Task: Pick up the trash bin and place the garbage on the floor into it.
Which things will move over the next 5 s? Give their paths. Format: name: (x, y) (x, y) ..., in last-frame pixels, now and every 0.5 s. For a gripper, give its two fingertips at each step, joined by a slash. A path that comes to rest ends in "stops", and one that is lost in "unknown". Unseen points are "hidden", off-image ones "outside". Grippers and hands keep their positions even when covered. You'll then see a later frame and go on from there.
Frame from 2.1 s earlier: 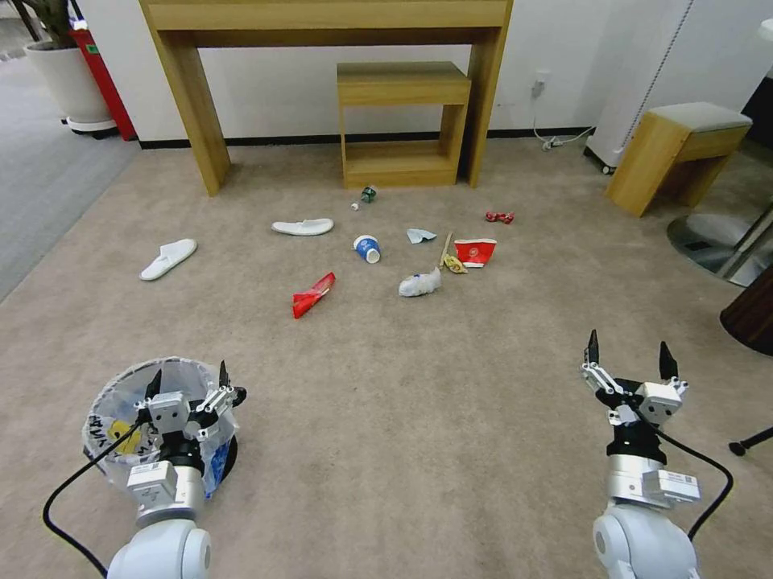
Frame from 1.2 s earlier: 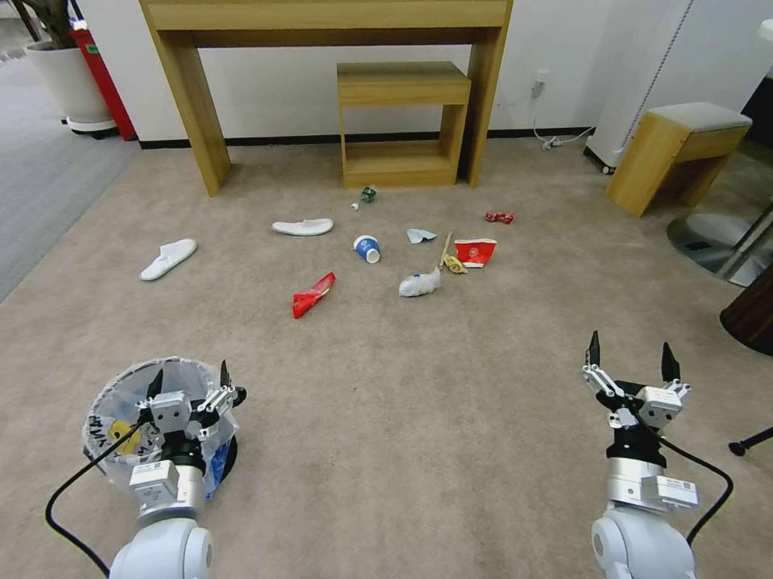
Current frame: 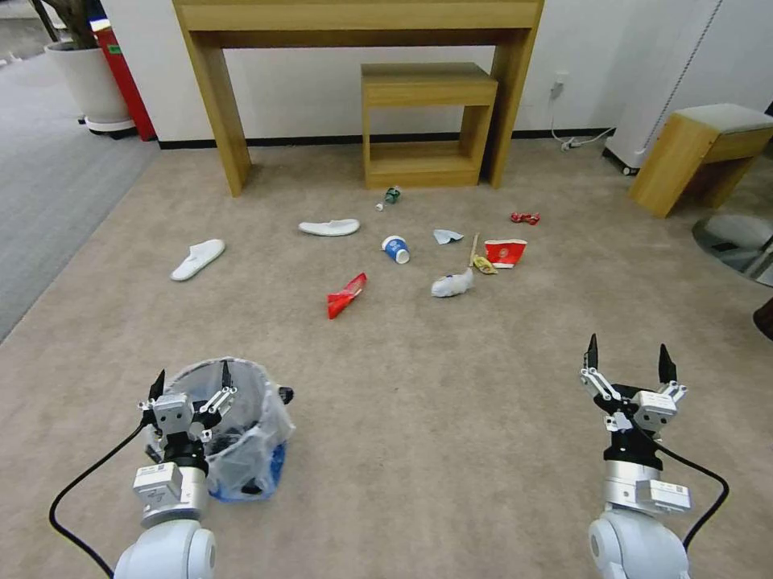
trash bin with plastic liner: (222, 429) (239, 429) (255, 429) (263, 430) (264, 431) (265, 431) (264, 447) (261, 470) stops
robot's left gripper: (166, 376)/(229, 367) (167, 377)/(230, 368) (168, 379)/(230, 369) (168, 378)/(230, 368) (167, 378)/(230, 368) (164, 376)/(228, 367) (164, 376)/(228, 367) (163, 377)/(227, 368) (152, 377)/(217, 366) (151, 379)/(216, 368) (136, 393)/(201, 378)

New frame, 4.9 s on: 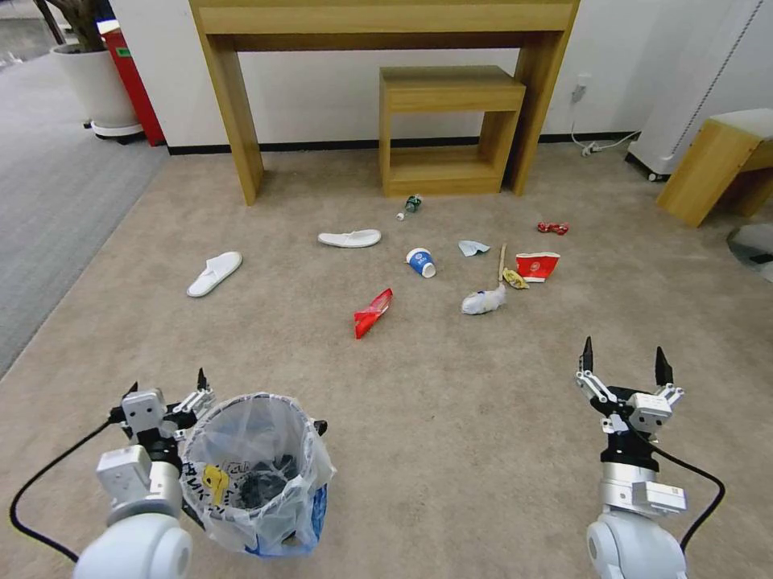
robot's left gripper: (137, 389)/(203, 374) (153, 428)/(215, 413) (148, 445)/(211, 431) (160, 461)/(220, 447) (166, 470)/(227, 458) (168, 477)/(227, 465) (167, 481)/(225, 470) (171, 487)/(229, 476) stops

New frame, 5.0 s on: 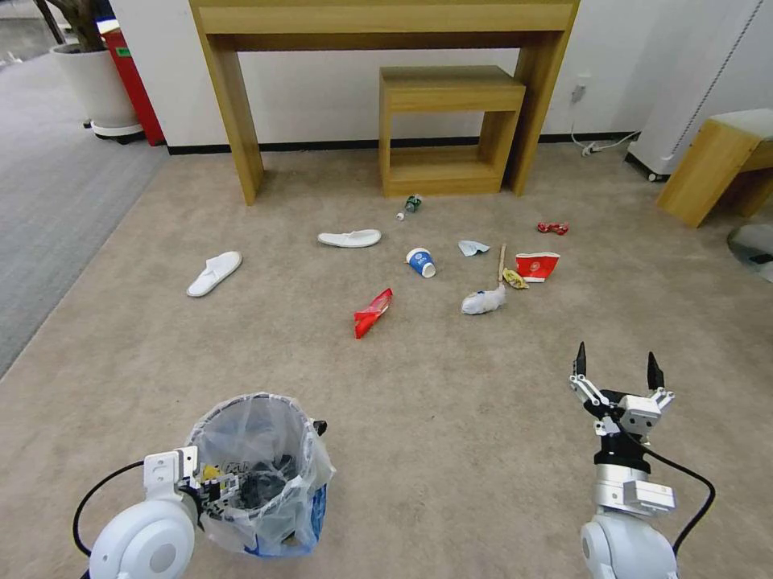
trash bin with plastic liner: (258, 474) (256, 478) (262, 485) (269, 492) (268, 491) (260, 486) (247, 476) (252, 469) (261, 476) (273, 478) (267, 475)
robot's left gripper: (174, 488)/(232, 477) (186, 490)/(227, 482) (204, 486)/(214, 484) (207, 487)/(215, 485) (206, 486)/(213, 484) (204, 475)/(205, 475) (191, 459)/(191, 459) (197, 450)/(197, 450) (206, 461)/(206, 461) (219, 467)/(219, 467) (214, 463)/(214, 463)
robot's right gripper: (651, 356)/(582, 346) (650, 356)/(581, 346) (649, 357)/(581, 347) (648, 358)/(581, 348) (647, 357)/(579, 348) (644, 357)/(576, 349) (639, 362)/(573, 355) (633, 371)/(569, 363) (630, 373)/(566, 366) (627, 376)/(563, 370) (627, 378)/(563, 372)

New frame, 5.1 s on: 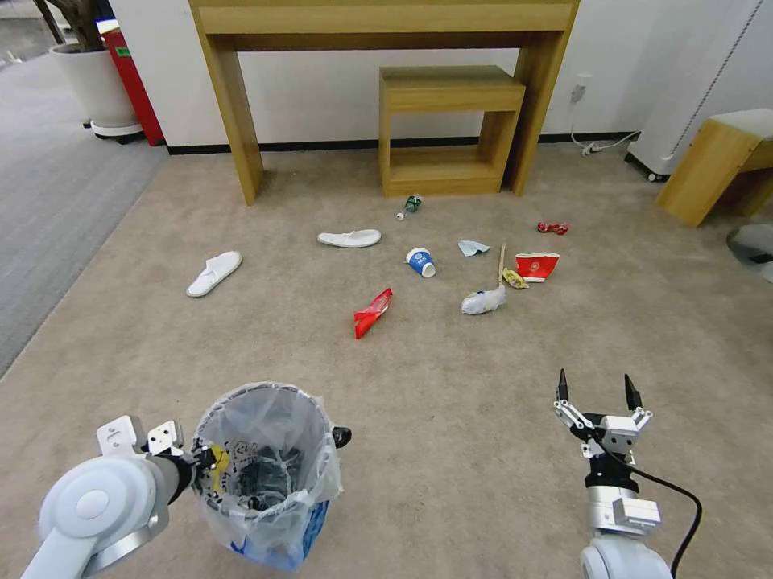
trash bin with plastic liner: (266, 474) (263, 472) (259, 471) (256, 469) (254, 469) (252, 468) (252, 470) stops
robot's left gripper: (212, 462)/(213, 461) (202, 458)/(202, 458) (201, 458)/(201, 458) (201, 458)/(202, 458) (202, 458)/(202, 458) (197, 457)/(197, 457) (197, 459)/(197, 459) (193, 461)/(193, 461) stops
robot's right gripper: (627, 379)/(562, 373) (631, 377)/(566, 372) (630, 375)/(565, 369) (626, 373)/(564, 367) (623, 372)/(562, 367) (618, 372)/(558, 367) (618, 370)/(557, 366) (612, 368)/(552, 365) stops

